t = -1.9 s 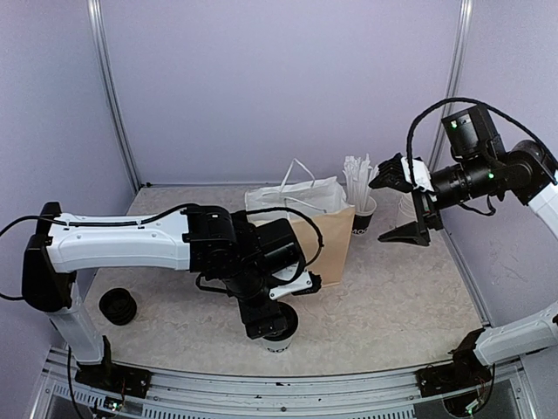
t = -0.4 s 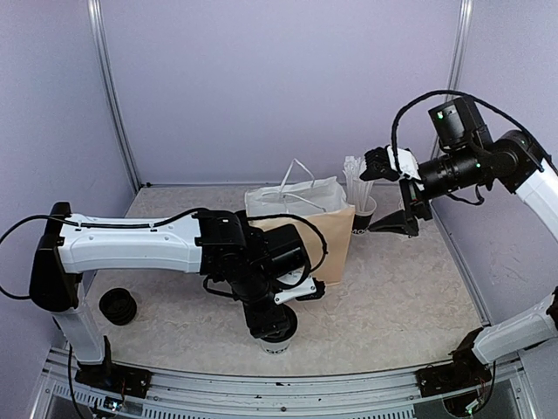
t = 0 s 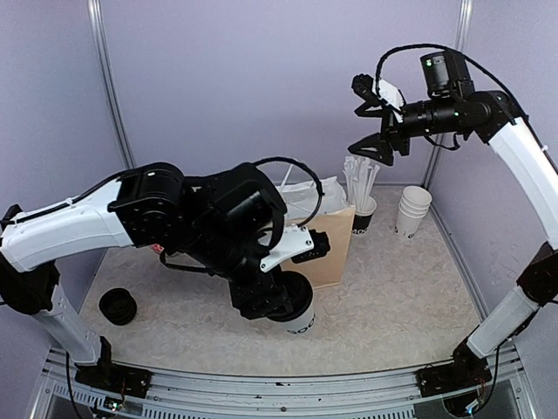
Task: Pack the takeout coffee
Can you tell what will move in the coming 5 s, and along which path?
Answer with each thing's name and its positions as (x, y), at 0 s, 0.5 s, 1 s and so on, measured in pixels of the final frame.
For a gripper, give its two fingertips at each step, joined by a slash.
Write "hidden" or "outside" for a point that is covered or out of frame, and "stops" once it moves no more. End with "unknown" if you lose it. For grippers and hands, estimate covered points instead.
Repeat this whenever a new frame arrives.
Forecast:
white lidded coffee cup: (290, 304) (260, 224) (241, 176) (252, 179) (270, 205) (282, 223) (290, 233) (293, 241) (292, 269) (288, 287) (286, 297)
brown paper bag: (300, 237) (300, 237) (300, 238) (300, 242) (305, 250) (310, 256) (310, 256) (305, 258) (309, 274) (310, 281) (306, 289)
black-lidded coffee cup: hidden hidden hidden hidden hidden hidden (323, 267) (322, 271) (326, 284) (327, 290) (326, 300)
robot's left gripper: (279, 278)/(290, 312) (227, 195)/(242, 229) (203, 146)/(223, 169) (228, 159)/(248, 181) (251, 184)/(268, 210) (269, 205)/(286, 238) (275, 210)/(291, 251) (281, 214)/(296, 251) (284, 248)/(295, 286) (280, 259)/(289, 296) (277, 270)/(285, 306)
robot's right gripper: (350, 149)/(357, 114) (322, 179)/(323, 154) (311, 192)/(311, 175) (307, 188)/(307, 188) (306, 203)/(306, 203) (319, 214)/(319, 213) (316, 207)/(316, 206) (320, 211)/(320, 211) (323, 227)/(323, 227) (321, 236)/(320, 235) (331, 247)/(323, 231)

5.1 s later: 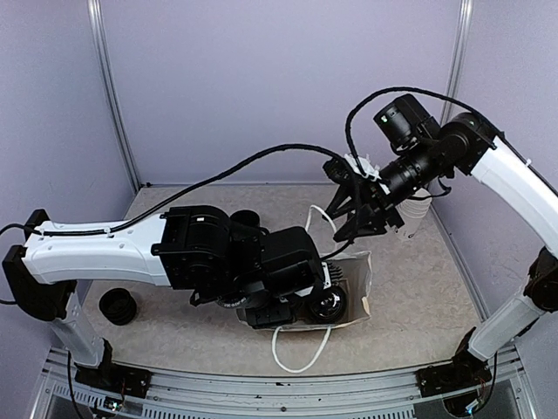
brown paper bag: (307, 292) (307, 315) (303, 326) (299, 327) (300, 323) (300, 323) (297, 326) (290, 327) (282, 331) (285, 329) (297, 321)
black-lidded coffee cup: (326, 303) (327, 312) (325, 317) (323, 318) (323, 316) (323, 316) (321, 318) (316, 320) (314, 323) (315, 330) (323, 332)
robot's left gripper: (279, 275)/(287, 312) (273, 301)/(279, 337) (267, 303)/(273, 339) (268, 299)/(272, 335) (271, 294)/(273, 329) (274, 293)/(272, 327) (273, 297)/(269, 330) (274, 297)/(269, 330) (271, 299)/(266, 332) (271, 299)/(268, 332) (279, 301)/(278, 335)
robot's right gripper: (336, 237)/(326, 217) (323, 215)/(319, 199) (301, 241)/(301, 230) (298, 252)/(300, 242) (293, 265)/(295, 255) (291, 275)/(292, 266) (290, 281)/(290, 272) (289, 282)/(289, 273) (289, 286)/(288, 278) (291, 295)/(288, 287) (304, 288)/(301, 280)

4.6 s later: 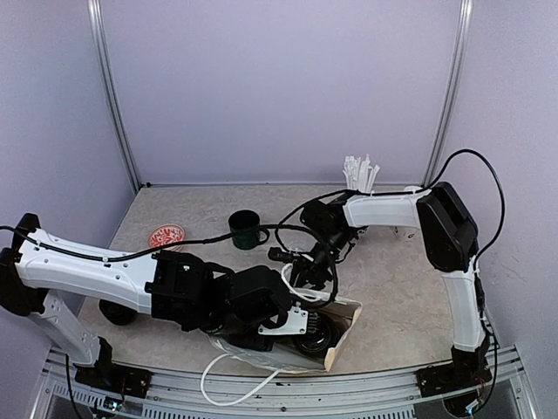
white lidded coffee cup: hidden (288, 322) (295, 315) (299, 312) (303, 309) (303, 308) hidden hidden hidden hidden hidden
brown paper bag: (286, 329) (301, 318) (315, 307) (318, 302) (322, 298) (320, 294) (316, 289) (308, 289) (309, 283) stops
black-lidded coffee cup: (316, 333) (325, 331) (335, 324) (337, 320) (341, 317) (338, 315) (330, 313) (328, 312) hidden hidden hidden
robot's left gripper: (275, 300)/(272, 334) (282, 301)/(283, 334) (296, 296)/(301, 327) (297, 294)/(305, 323) (300, 291)/(311, 321) (297, 284)/(313, 322) (298, 269)/(316, 306) (305, 241)/(326, 277) (306, 205)/(328, 237) (305, 162)/(331, 196) (250, 121)/(290, 140)
robot's right gripper: (294, 301)/(290, 294) (316, 258)/(313, 250) (345, 230)/(340, 219) (351, 236)/(346, 226) (353, 232)/(348, 222) (352, 230)/(348, 219) (353, 220)/(350, 209) (353, 211)/(351, 200) (366, 181)/(367, 175) (367, 167)/(370, 163) (356, 173)/(360, 170)

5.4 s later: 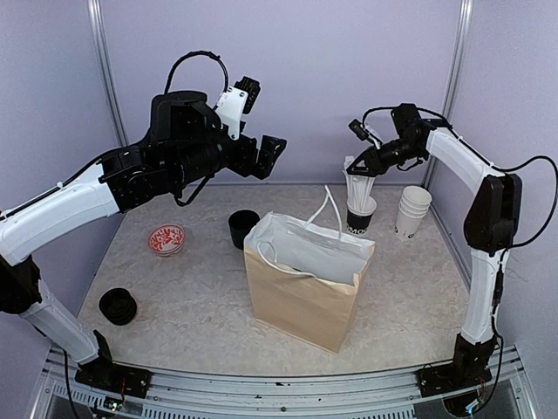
white wrapped straw: (357, 190) (357, 181) (356, 172) (362, 153) (358, 172) (347, 200) (343, 173) (337, 172) (319, 233) (301, 249) (324, 278)
robot's left gripper: (244, 127)/(284, 144) (244, 128)/(284, 145) (238, 126)/(279, 143) (226, 122)/(268, 134) (206, 129)/(250, 142) (207, 142)/(250, 156) (205, 147)/(247, 162) (198, 147)/(240, 162) (197, 153)/(239, 169) (198, 153)/(239, 169) (195, 150)/(234, 165)
robot's right gripper: (348, 172)/(352, 169) (348, 172)/(349, 171) (359, 136)/(359, 136) (409, 91)/(409, 91) (391, 153)/(391, 153) (368, 174)/(368, 174) (373, 135)/(373, 134) (361, 137)/(361, 137) (330, 211)/(330, 211) (311, 221)/(304, 211) (367, 161)/(368, 155)

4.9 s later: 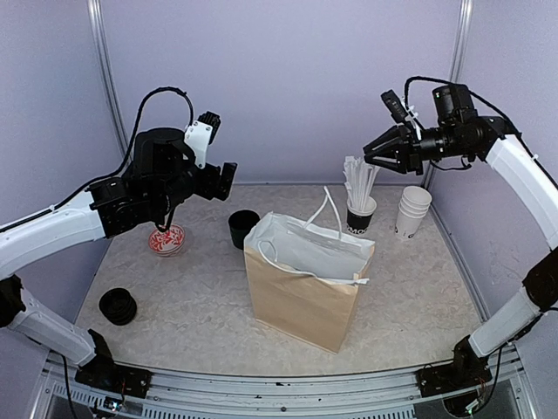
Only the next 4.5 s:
white wrapped straw: (353, 192) (353, 192) (353, 192) (353, 192) (353, 192) (338, 153) (317, 170) (311, 211) hidden hidden
robot's left gripper: (195, 151)/(234, 166) (203, 152)/(239, 170) (202, 161)/(237, 180) (202, 162)/(237, 181) (201, 162)/(236, 181) (197, 163)/(231, 181) (196, 163)/(231, 181) (191, 158)/(227, 175) (193, 142)/(231, 157) (190, 148)/(226, 164)
robot's right gripper: (365, 159)/(364, 152) (369, 180)/(372, 176) (350, 177)/(355, 172) (340, 175)/(343, 172) (343, 169)/(343, 168) (359, 103)/(359, 102) (321, 106)/(321, 106) (309, 185)/(300, 172) (370, 127)/(371, 113) (387, 145)/(390, 122)

